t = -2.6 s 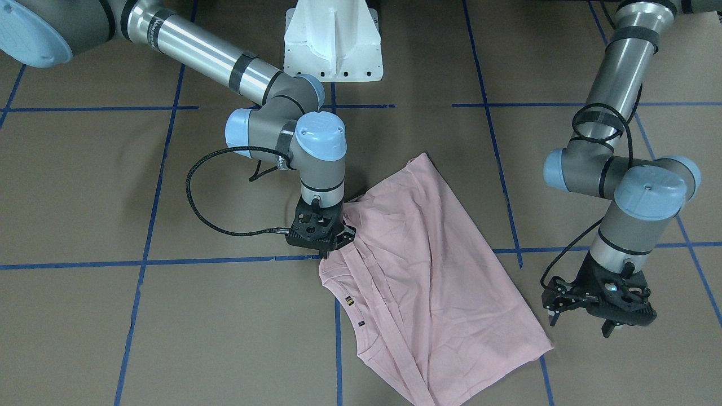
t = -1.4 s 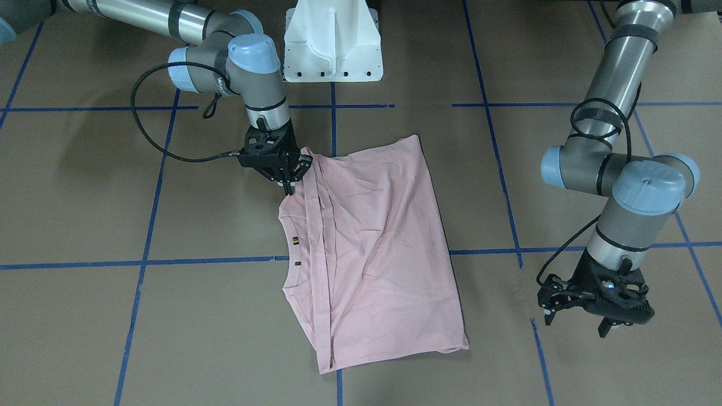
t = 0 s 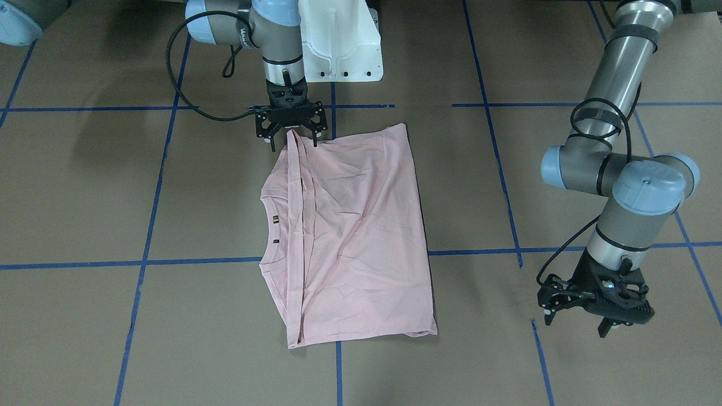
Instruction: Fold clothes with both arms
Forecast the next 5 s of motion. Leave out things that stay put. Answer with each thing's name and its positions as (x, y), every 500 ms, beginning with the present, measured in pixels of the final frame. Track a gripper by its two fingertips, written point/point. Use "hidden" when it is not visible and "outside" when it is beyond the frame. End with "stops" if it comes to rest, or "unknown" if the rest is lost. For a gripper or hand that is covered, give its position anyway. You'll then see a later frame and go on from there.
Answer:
robot's left gripper: (597, 333)/(547, 322) (597, 333)/(547, 322) (597, 333)/(547, 322) (597, 333)/(547, 322) (596, 333)/(547, 322) (596, 333)/(547, 322) (595, 332)/(545, 321) (592, 332)/(543, 320) (592, 331)/(543, 320) (583, 325)/(535, 313) (526, 259)/(486, 247)
robot's right gripper: (313, 143)/(276, 148) (301, 143)/(285, 147) (301, 142)/(289, 145) (305, 140)/(295, 143) (304, 141)/(297, 142) (302, 141)/(298, 142) (294, 146)/(293, 146) (276, 144)/(276, 144) (271, 139)/(270, 139) (288, 131)/(265, 135) (295, 124)/(257, 135)

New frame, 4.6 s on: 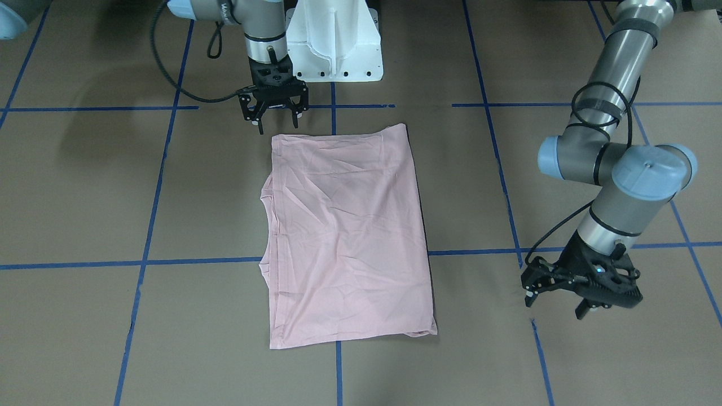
robot's left gripper: (575, 317)/(529, 305) (507, 230)/(469, 220) (443, 142)/(412, 138) (396, 124)/(375, 125) (401, 130)/(380, 131) (412, 134)/(391, 135) (410, 133)/(391, 134) (409, 134)/(389, 135) (407, 133)/(389, 134) (402, 134)/(391, 134) (393, 129)/(393, 129)
robot's right gripper: (294, 127)/(263, 133) (294, 124)/(256, 135) (289, 130)/(252, 139) (289, 131)/(252, 141) (289, 132)/(252, 141) (289, 132)/(252, 141) (289, 132)/(251, 141) (288, 132)/(251, 141) (288, 133)/(251, 142) (288, 133)/(250, 142) (291, 136)/(256, 142)

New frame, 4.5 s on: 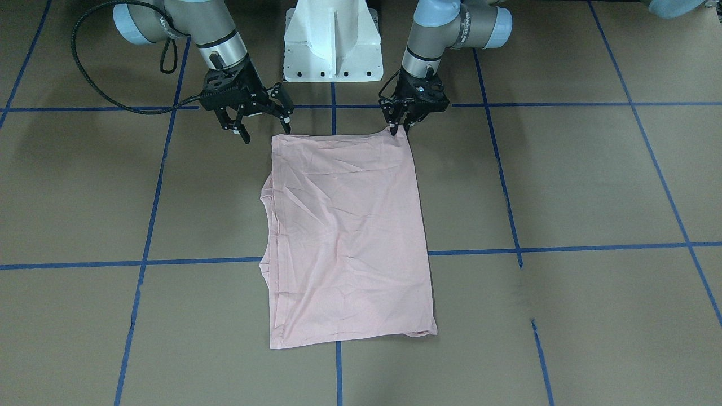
pink shirt: (345, 238) (346, 237) (346, 236) (346, 236) (346, 236) (346, 236) (346, 236) (346, 236) (343, 222) (334, 186) (325, 150)
robot's left gripper: (403, 134)/(391, 134) (393, 130)/(393, 130) (389, 125)/(389, 125) (388, 125)/(387, 125) (387, 125)/(387, 125) (387, 125)/(386, 125) (386, 125)/(386, 125) (386, 125)/(386, 125) (385, 124)/(385, 124) (382, 96)/(381, 96) (383, 49)/(383, 48)
robot's right gripper: (288, 133)/(250, 142) (291, 136)/(256, 142) (309, 141)/(282, 140) (311, 148)/(285, 143) (309, 156)/(288, 149) (302, 156)/(281, 149) (301, 158)/(281, 151) (296, 157)/(289, 155) (296, 154)/(294, 153) (290, 119)/(288, 118) (279, 76)/(277, 76)

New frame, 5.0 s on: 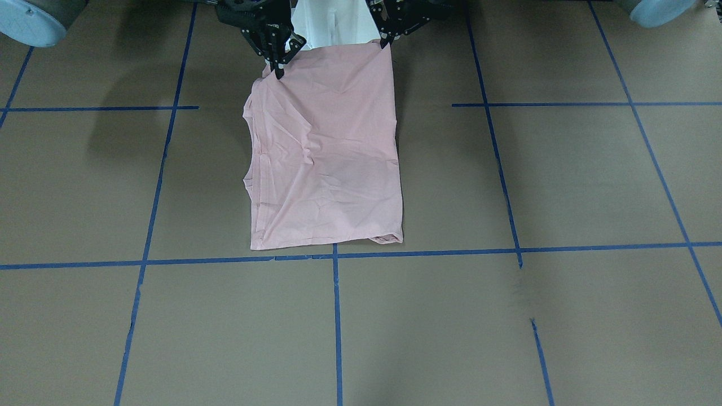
pink shirt: (325, 148) (325, 168) (325, 187) (323, 199) stops
robot's left gripper: (383, 49)/(383, 49) (389, 106)/(388, 106) (399, 155)/(398, 155) (396, 189)/(395, 189) (398, 204)/(397, 204) (434, 208)/(407, 205) (459, 208)/(417, 202) (459, 207)/(417, 201) (458, 207)/(416, 200) (447, 201)/(407, 197) (411, 190)/(374, 189)
robot's right gripper: (279, 78)/(277, 77) (285, 124)/(283, 123) (284, 170)/(282, 169) (288, 208)/(286, 207) (286, 216)/(284, 215) (309, 209)/(283, 204) (328, 185)/(289, 186) (320, 197)/(282, 198) (299, 253)/(256, 250) (257, 298)/(206, 297) (256, 291)/(203, 293)

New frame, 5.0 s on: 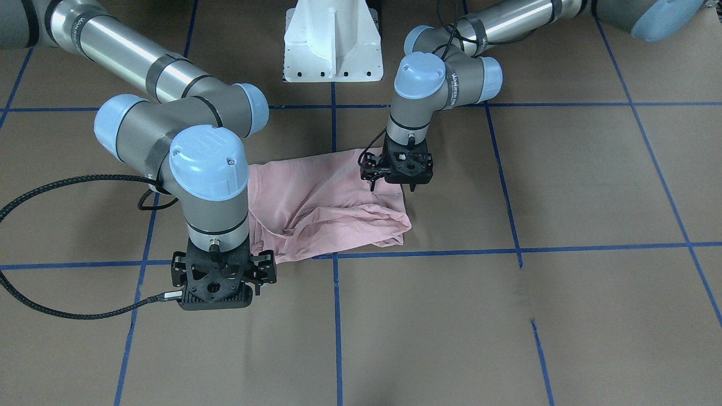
robot's left gripper: (410, 190)/(373, 189) (419, 208)/(382, 208) (471, 256)/(430, 257) (519, 276)/(472, 269) (522, 277)/(475, 268) (521, 276)/(474, 268) (520, 275)/(474, 267) (517, 273)/(471, 266) (515, 271)/(468, 265) (452, 240)/(411, 239) (393, 218)/(371, 222)
robot's right gripper: (256, 291)/(203, 293) (254, 288)/(201, 290) (266, 280)/(215, 283) (320, 235)/(279, 234) (309, 231)/(290, 230) (304, 237)/(285, 235) (295, 240)/(286, 239) (280, 249)/(280, 249) (282, 259)/(271, 257) (284, 272)/(238, 271) (264, 279)/(213, 281)

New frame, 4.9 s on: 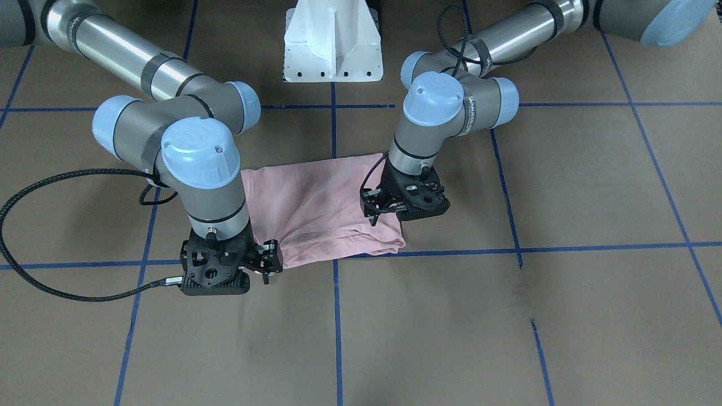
pink shirt: (317, 212) (317, 212) (317, 212) (326, 216) (334, 220) stops
robot's left gripper: (403, 217)/(369, 223) (391, 221)/(371, 225) (390, 225)/(372, 229) (390, 236)/(390, 236) (411, 250)/(409, 250) (455, 239)/(419, 237) (609, 221)/(555, 207) outside/(705, 185) outside outside outside
robot's right gripper: (265, 279)/(215, 281) (260, 279)/(209, 281) (259, 279)/(209, 280) (260, 278)/(210, 279) (260, 278)/(211, 278) (249, 278)/(200, 281) (108, 268)/(51, 281) outside outside outside outside

